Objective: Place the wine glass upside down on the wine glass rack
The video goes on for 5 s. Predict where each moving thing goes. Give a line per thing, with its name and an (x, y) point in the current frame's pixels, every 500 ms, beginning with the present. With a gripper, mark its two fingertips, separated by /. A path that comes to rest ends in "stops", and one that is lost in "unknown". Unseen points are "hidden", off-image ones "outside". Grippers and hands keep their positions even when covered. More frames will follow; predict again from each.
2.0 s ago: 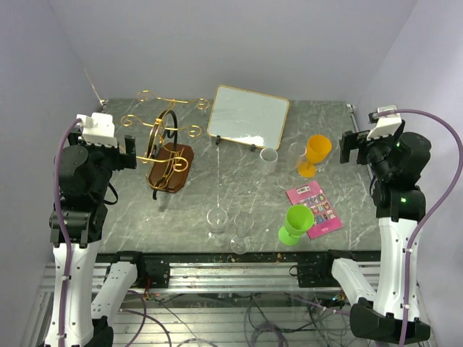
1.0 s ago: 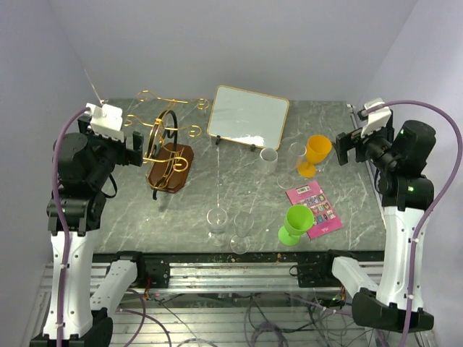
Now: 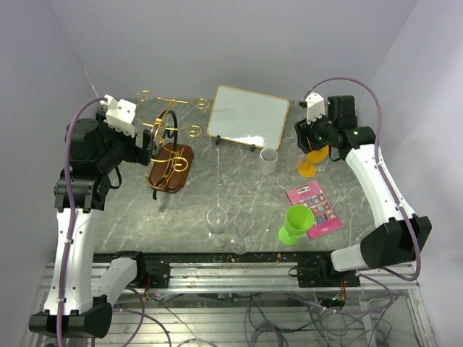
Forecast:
clear champagne flute: (293, 163) (293, 163) (293, 163) (293, 163) (293, 162) (297, 138) (288, 90) (267, 73) (247, 74) (241, 80) (240, 85)
robot's left gripper: (126, 130)/(154, 141) (126, 130)/(154, 142) (129, 130)/(156, 143) (129, 130)/(156, 143) (129, 131)/(156, 143) (133, 128)/(159, 140) (136, 114)/(163, 123) (146, 94)/(170, 100) (167, 90)/(188, 96) (189, 97)/(200, 98) (198, 98)/(204, 98)
robot's right gripper: (299, 145)/(311, 137) (301, 142)/(309, 137) (302, 143)/(306, 140) (301, 146)/(305, 144) (301, 146)/(302, 146) (305, 128)/(306, 127) (304, 80)/(305, 79) (287, 61)/(288, 61) (276, 62)/(276, 61) (270, 64)/(271, 64) (268, 71)/(268, 70)

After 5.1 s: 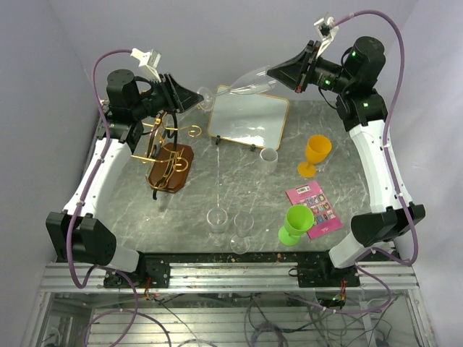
clear champagne flute: (239, 86) (239, 87) (215, 81) (185, 75) (150, 68) (105, 64) (89, 84) hidden hidden hidden hidden
robot's left gripper: (198, 98)/(204, 98) (201, 98)/(205, 98) (204, 99)/(204, 99) (182, 95)/(182, 95) (112, 75)/(112, 75) (67, 62)/(67, 62) (99, 86)/(99, 86) (133, 95)/(133, 95) (146, 95)/(146, 95) (152, 92)/(152, 92) (148, 90)/(148, 90)
robot's right gripper: (268, 71)/(268, 70) (268, 71)/(269, 70) (268, 73)/(268, 73) (266, 82)/(275, 68) (274, 82)/(291, 61) (273, 112)/(288, 92) (274, 148)/(285, 128) (274, 152)/(285, 133) stops

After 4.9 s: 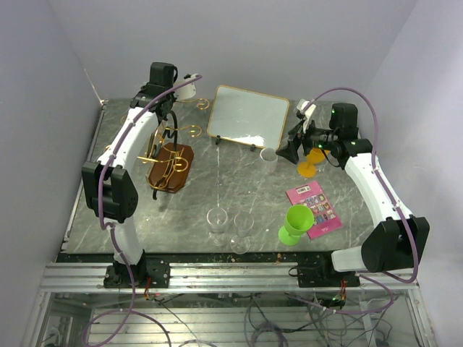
robot's left gripper: (149, 91)/(149, 91) (147, 90)/(147, 90) (145, 90)/(145, 90) (144, 89)/(144, 89) (142, 85)/(142, 85) (143, 91)/(143, 91) (142, 94)/(142, 94) (145, 99)/(146, 100) (146, 98)/(148, 103) (142, 93)/(149, 105) (130, 71)/(149, 89)

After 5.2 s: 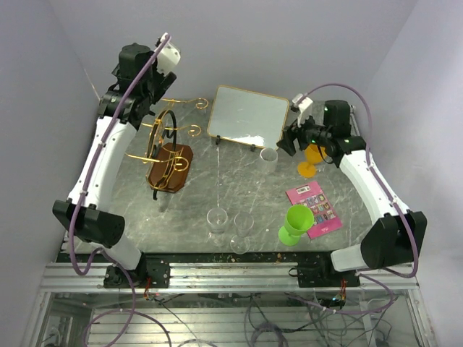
clear wine glass: (267, 165) (268, 165) (269, 164) (270, 164) (269, 139) (268, 110) (265, 91) (256, 95) (255, 96) (252, 96) (232, 96)
robot's left gripper: (129, 66)/(153, 84) (127, 68)/(155, 86) (128, 70)/(156, 88) (132, 70)/(159, 89) (149, 77)/(176, 93) (184, 91)/(204, 99) (207, 101)/(220, 104) (218, 106)/(226, 108) (221, 107)/(226, 108) (223, 107)/(223, 107) (212, 106)/(212, 106)
robot's right gripper: (277, 144)/(290, 131) (271, 148)/(279, 141) (270, 152)/(273, 148) (273, 151)/(274, 150) (277, 133)/(278, 132) (293, 88)/(294, 87) (284, 80)/(285, 79) (276, 83)/(277, 82) (275, 86)/(276, 85) (275, 86)/(276, 85) (270, 99)/(282, 84)

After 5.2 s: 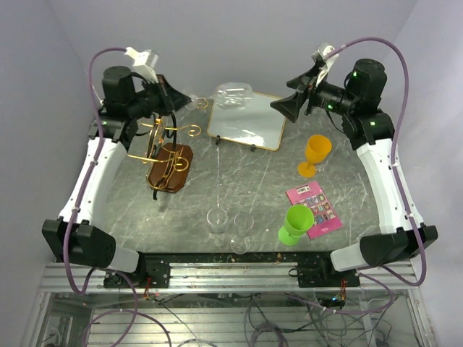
clear wine glass: (223, 96) (149, 80) (120, 97) (103, 124) (94, 137) hidden hidden (132, 124) (131, 125) stops
robot's left gripper: (190, 99)/(190, 99) (115, 81)/(115, 81) (34, 110)/(34, 110) (34, 131)/(34, 131) (75, 130)/(75, 130) (112, 129)/(112, 129) (130, 119)/(130, 119) (134, 110)/(134, 110) (132, 112)/(132, 112) (129, 112)/(129, 112) (127, 115)/(127, 115)
robot's right gripper: (271, 103)/(286, 83) (275, 137)/(288, 116) (274, 158)/(286, 139) (273, 158)/(284, 139) (272, 159)/(283, 140) stops

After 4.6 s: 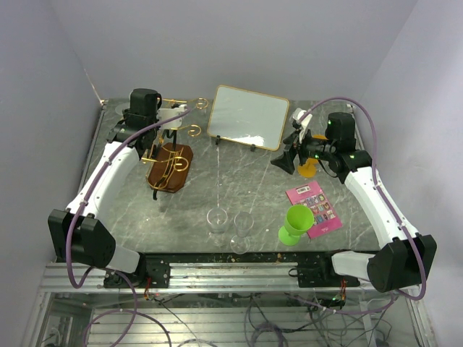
robot's left gripper: (128, 113)/(128, 113) (126, 115)/(126, 115) (124, 115)/(124, 115) (119, 112)/(119, 112) (122, 118)/(122, 118) (126, 123)/(127, 124) (127, 124)/(129, 128) (123, 119)/(129, 133) (117, 115)/(131, 135) (107, 109)/(136, 126) (103, 112)/(133, 126)
robot's right gripper: (271, 161)/(283, 142) (271, 162)/(282, 143) (271, 162)/(282, 143) (271, 162)/(282, 143) (271, 162)/(283, 142) (271, 162)/(283, 142) (271, 162)/(283, 142) (271, 162)/(283, 142) (274, 161)/(286, 143) (263, 175)/(268, 151) (247, 209)/(244, 185)

